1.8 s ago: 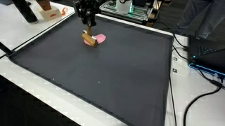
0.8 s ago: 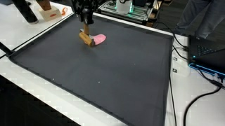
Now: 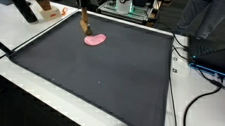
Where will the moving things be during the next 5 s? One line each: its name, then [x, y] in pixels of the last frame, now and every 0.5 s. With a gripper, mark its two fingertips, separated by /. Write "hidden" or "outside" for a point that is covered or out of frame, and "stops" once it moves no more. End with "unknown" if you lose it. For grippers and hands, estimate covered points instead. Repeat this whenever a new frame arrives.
wooden dough roller: [85, 23] [83, 18] [83, 16] [79, 20] [75, 24] [73, 25] [73, 27] [72, 28] stops
gripper: [78, 5]/[88, 6] outside outside [70, 3]/[79, 2] [64, 9]/[71, 8] [62, 12]/[69, 11] [61, 14]/[67, 13] [61, 16]/[67, 15] stops

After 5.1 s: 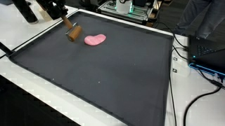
wooden dough roller: [72, 29] [72, 21] [76, 13] [80, 9] [82, 8] [89, 13] [96, 19] [102, 25] [107, 31] [108, 36] [107, 38]
gripper: [59, 17]/[66, 15] [57, 7]/[65, 5] outside outside outside outside outside [99, 6]/[108, 8] [105, 16]/[114, 18] [107, 22]/[115, 24] [108, 24]/[116, 27]

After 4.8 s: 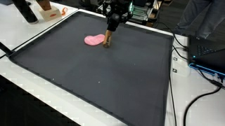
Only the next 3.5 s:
wooden dough roller: [108, 38] [107, 38] [105, 39] [102, 38] [96, 34] [88, 25] [85, 15] [85, 11]
gripper: [107, 23]/[115, 26] [107, 24]/[115, 28] [105, 24]/[113, 28] [101, 23]/[109, 27] [93, 17]/[102, 21] [82, 3]/[92, 7] outside outside

